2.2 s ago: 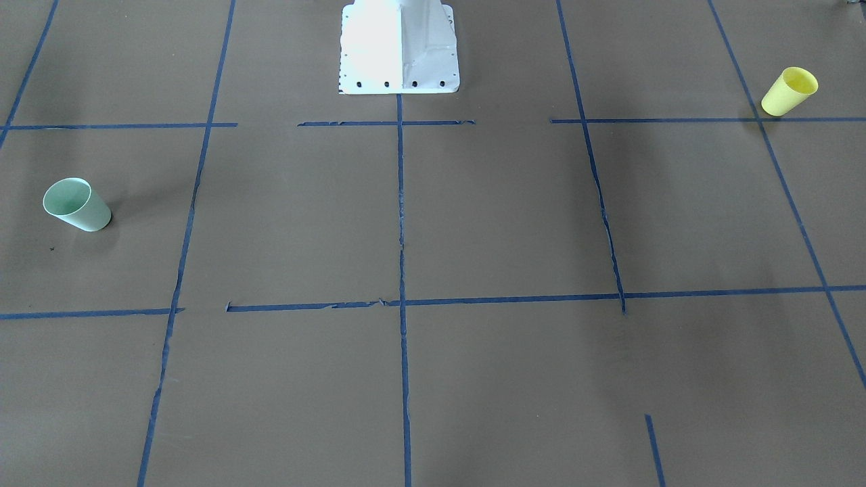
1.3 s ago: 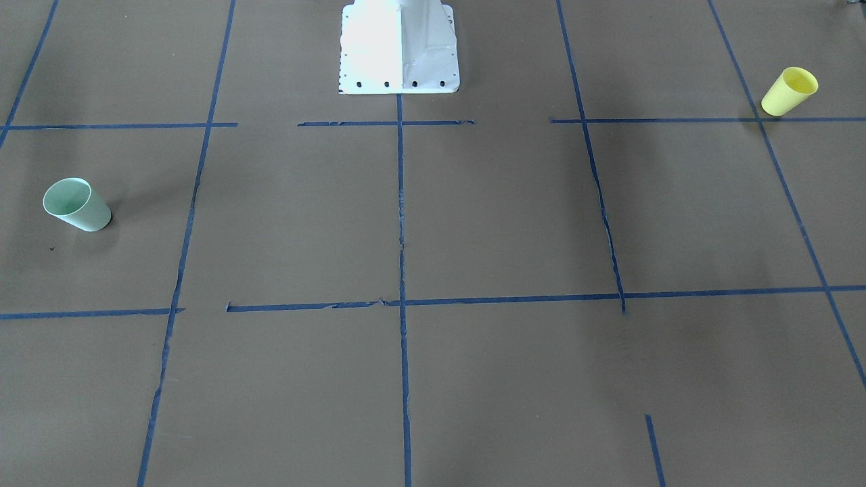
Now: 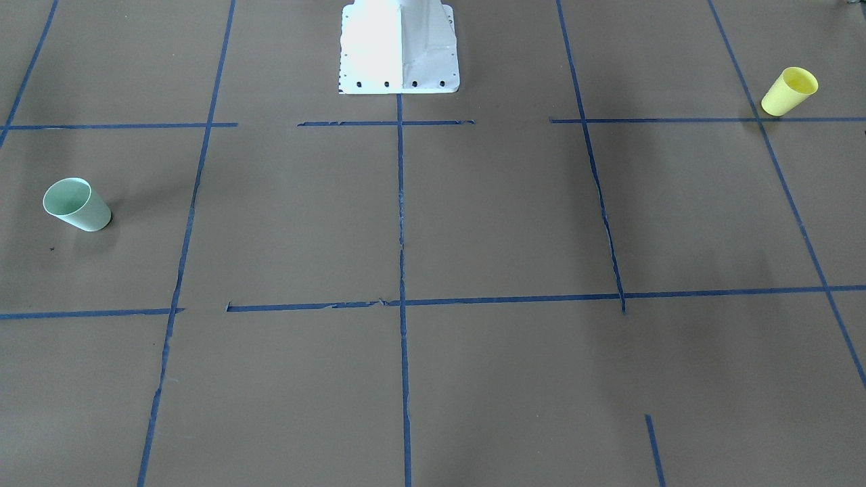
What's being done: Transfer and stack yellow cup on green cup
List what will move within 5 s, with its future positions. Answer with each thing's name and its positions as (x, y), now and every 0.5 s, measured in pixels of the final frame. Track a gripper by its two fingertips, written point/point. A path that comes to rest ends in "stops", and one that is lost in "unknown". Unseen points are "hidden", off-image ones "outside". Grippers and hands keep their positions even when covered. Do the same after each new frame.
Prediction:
robot's left gripper: outside outside/(837, 142) (837, 158)/(792, 151) (805, 167)/(764, 177) (783, 177)/(745, 196) (782, 174)/(748, 202) (817, 124)/(785, 163) (840, 90)/(823, 136) (810, 73)/(811, 117) (786, 72)/(796, 112) (774, 76)/(791, 112)

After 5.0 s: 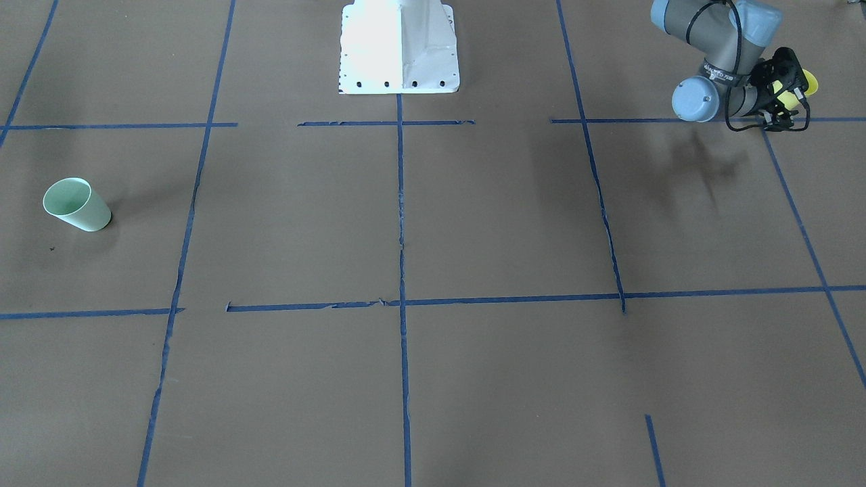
yellow cup: (789, 91) (789, 91) (789, 91) (789, 91) (790, 91) (792, 92) (805, 88) (817, 104) (822, 154) (826, 203) (803, 244)
robot's left gripper: (775, 76)/(792, 112) (757, 76)/(775, 111) (759, 78)/(779, 111) (764, 79)/(784, 111) (769, 81)/(789, 113) (776, 81)/(796, 112) (791, 81)/(807, 103) (815, 85)/(828, 110) (835, 125)/(839, 153) (841, 204)/(833, 231) (817, 254)/(799, 279)

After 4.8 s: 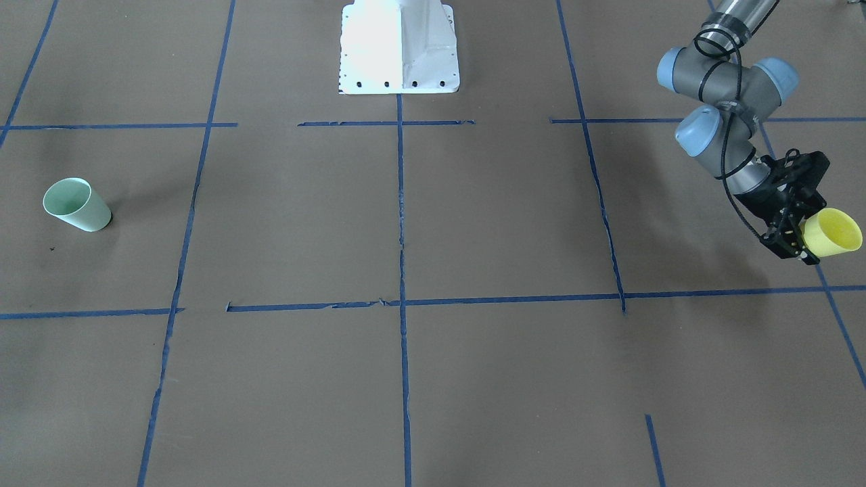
yellow cup: (828, 234) (763, 260) (697, 285) (619, 284) (556, 260) (502, 231) (468, 210) (466, 202) (463, 195) (456, 189) (450, 182)
robot's left gripper: (830, 238)/(815, 264) (785, 280)/(761, 303) (701, 307)/(664, 315) (596, 296)/(558, 291) (527, 274)/(493, 256) (485, 247)/(456, 225) (475, 238)/(448, 216) (475, 231)/(451, 208) (472, 227)/(448, 205) (464, 221)/(442, 198) (456, 212)/(434, 188)
robot's right gripper: outside outside (73, 165)/(21, 192) (161, 183)/(108, 203) (269, 182)/(215, 195) (331, 181)/(276, 191) (365, 180)/(310, 188) (395, 189)/(340, 197) (421, 185)/(366, 194) (445, 187)/(392, 196) (448, 183)/(396, 192)

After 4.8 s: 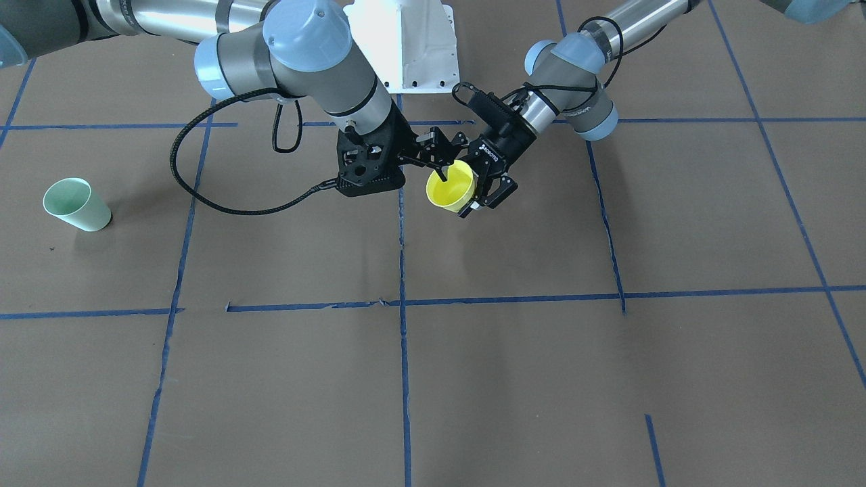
yellow cup: (452, 185) (448, 177) (444, 175) (441, 177) (444, 173) (404, 201) (340, 243) (237, 241) (134, 239) (37, 236) (40, 216)
robot's left gripper: (459, 215)/(437, 192) (453, 207)/(431, 184) (451, 204)/(428, 180) (453, 205)/(428, 180) (458, 206)/(428, 177) (459, 206)/(428, 176) (458, 206)/(428, 176) (456, 205)/(425, 175) (460, 210)/(427, 180) (499, 242)/(456, 212) (535, 275)/(487, 250)
robot's right gripper: (448, 183)/(396, 192) (447, 183)/(397, 192) (445, 182)/(407, 189) (436, 184)/(424, 186) (437, 182)/(430, 183) (422, 204)/(420, 204) (317, 255)/(315, 254) (171, 281)/(169, 280) (55, 264)/(54, 263) (1, 239)/outside outside

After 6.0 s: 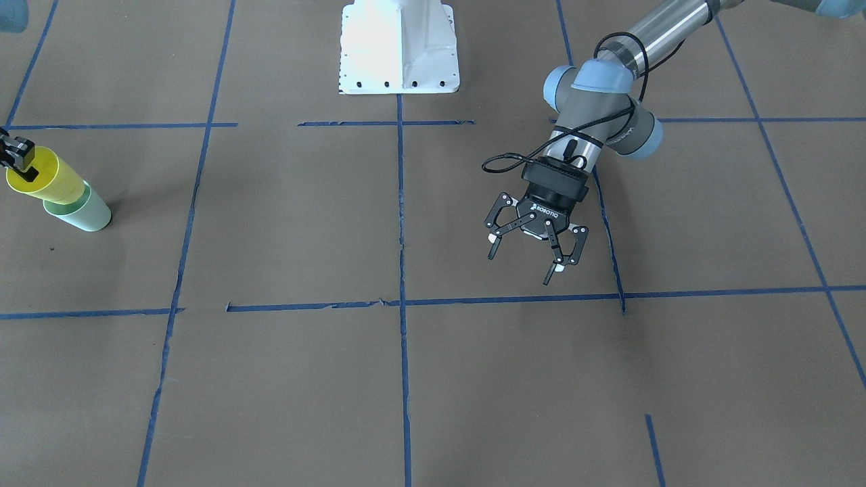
yellow cup: (47, 177) (49, 178) (55, 184) (63, 191) (70, 199) stops
robot's left gripper: (544, 283)/(493, 260) (544, 283)/(493, 260) (543, 282)/(493, 260) (545, 283)/(494, 261) (572, 299)/(520, 279) (657, 303)/(598, 289) (759, 283)/(693, 275) outside/(804, 237) outside/(853, 184) outside/(864, 165) outside
robot's right gripper: (27, 184)/(25, 184) (30, 185)/(28, 184) (27, 189)/(24, 189) (43, 190)/(15, 184) (32, 181)/outside outside outside outside outside outside outside

